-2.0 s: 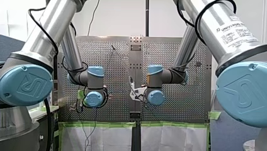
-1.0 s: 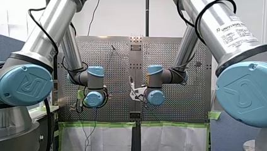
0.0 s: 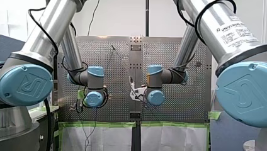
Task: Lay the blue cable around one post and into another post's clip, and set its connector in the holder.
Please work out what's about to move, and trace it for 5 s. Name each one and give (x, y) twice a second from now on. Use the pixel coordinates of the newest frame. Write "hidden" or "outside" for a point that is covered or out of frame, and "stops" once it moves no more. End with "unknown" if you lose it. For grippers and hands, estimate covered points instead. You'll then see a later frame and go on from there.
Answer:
blue cable with connector: (102, 109) (102, 109) (102, 109) (102, 111) (102, 112) (101, 112) (101, 112) (104, 108) (105, 105) (103, 103) (105, 99)
robot's left gripper: (105, 92) (105, 92) (105, 92) (105, 92) (105, 92) (105, 93) (105, 94) (113, 87) (110, 84) (107, 87) (112, 78)
robot's right gripper: (145, 90) (145, 90) (145, 90) (145, 94) (146, 99) (146, 99) (145, 99) (137, 91) (146, 86) (155, 79) (160, 64)

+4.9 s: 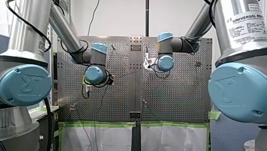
blue cable with connector: (105, 100) (105, 94) (105, 87) (105, 83) (106, 80) (107, 77) (108, 77) (108, 78) (108, 80) (108, 81) (109, 83)
robot's left gripper: (111, 80) (112, 66) (110, 51) (109, 45) (106, 40) (105, 34) (107, 34) (106, 38) (105, 43) (104, 49) (104, 50)
robot's right gripper: (159, 66) (158, 59) (154, 52) (153, 45) (152, 39) (151, 31) (150, 34) (148, 38) (150, 41) (150, 46) (152, 51)

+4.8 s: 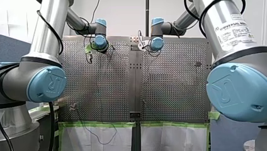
blue cable with connector: (108, 82) (110, 83) (112, 84) (115, 85) (117, 87) (119, 89) (121, 92) (121, 93) stops
robot's right gripper: (151, 47) (153, 61) (159, 67) (169, 76) (176, 95) (178, 112) (182, 126) (182, 127) (182, 129) (183, 138) outside

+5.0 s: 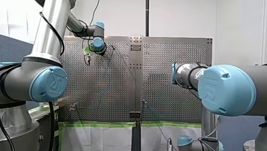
blue cable with connector: (121, 94) (120, 95) (119, 95) (119, 94) (119, 93) (119, 92) (119, 90) (119, 88) stops
robot's right gripper: outside outside (180, 146) (178, 136) (178, 125) (180, 116) (175, 101) (176, 89) (177, 81) stops

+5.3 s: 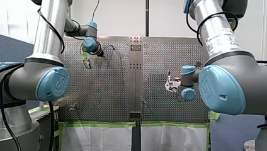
robot's left gripper: (102, 54) (103, 53) (104, 54) (106, 51) (103, 51) (100, 40) (99, 32) (104, 32) (108, 30) (106, 32) (103, 35)

